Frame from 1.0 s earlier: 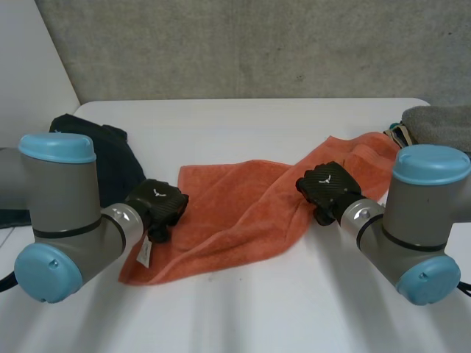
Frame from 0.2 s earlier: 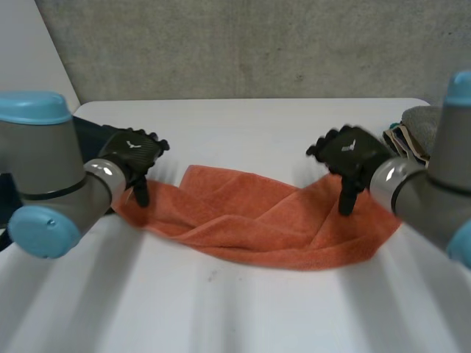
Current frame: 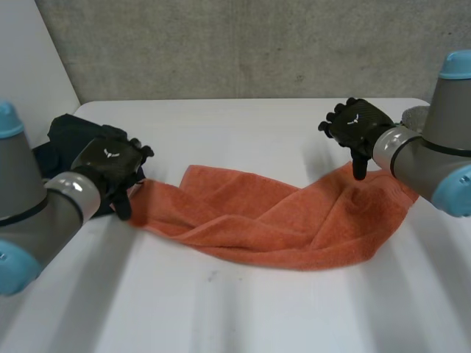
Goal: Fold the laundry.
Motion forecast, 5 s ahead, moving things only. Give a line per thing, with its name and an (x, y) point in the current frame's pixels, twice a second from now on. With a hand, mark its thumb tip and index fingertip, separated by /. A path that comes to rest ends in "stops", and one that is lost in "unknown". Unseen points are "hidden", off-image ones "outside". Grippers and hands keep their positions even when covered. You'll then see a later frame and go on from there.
orange towel: (274, 218) (274, 218) (275, 218) (275, 218) (274, 218) (276, 218) (272, 212) (256, 196) (249, 174) (243, 150) (254, 165)
left robot hand: (126, 218)/(151, 154) (114, 257)/(141, 190) (126, 243)/(144, 196) (131, 230)/(147, 193) (137, 217)/(150, 190) (142, 219)/(154, 198) (143, 212)/(153, 191) (137, 156)/(145, 139) (127, 120)/(135, 103) (133, 155)/(142, 140) (140, 201)/(149, 182)
right robot hand: (359, 177)/(322, 129) (365, 195)/(339, 173) (369, 164)/(336, 123) (362, 182)/(328, 140) (354, 200)/(319, 157) (349, 219)/(314, 176) (339, 228)/(303, 186) (318, 214)/(278, 178) (313, 140)/(299, 124) (375, 138)/(353, 105) (342, 169)/(301, 126)

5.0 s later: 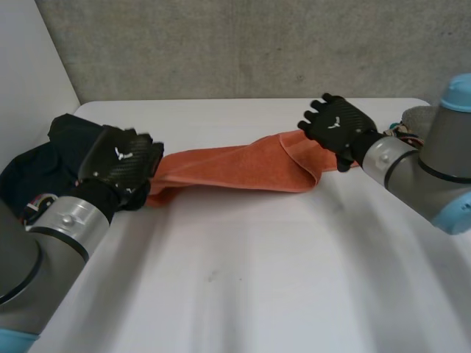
orange towel: (254, 165) (213, 168) (239, 178) (257, 155) (247, 59) (249, 165) (255, 169) (261, 172) (265, 174) stops
left robot hand: (140, 201)/(149, 182) (124, 144)/(132, 125) (128, 141)/(137, 126) (123, 115)/(131, 104) (96, 61)/(105, 48) (130, 214)/(138, 196) (124, 204)/(131, 188) (117, 195)/(125, 179) (112, 187)/(121, 172) (112, 182)/(121, 165) (113, 182)/(121, 165)
right robot hand: (342, 169)/(301, 126) (303, 189)/(282, 177) (347, 170)/(328, 156) (387, 128)/(371, 113) (398, 54)/(388, 41) (363, 198)/(348, 175) (369, 197)/(344, 169) (376, 195)/(341, 162) (387, 203)/(349, 170) (401, 222)/(378, 188) (395, 230)/(376, 200)

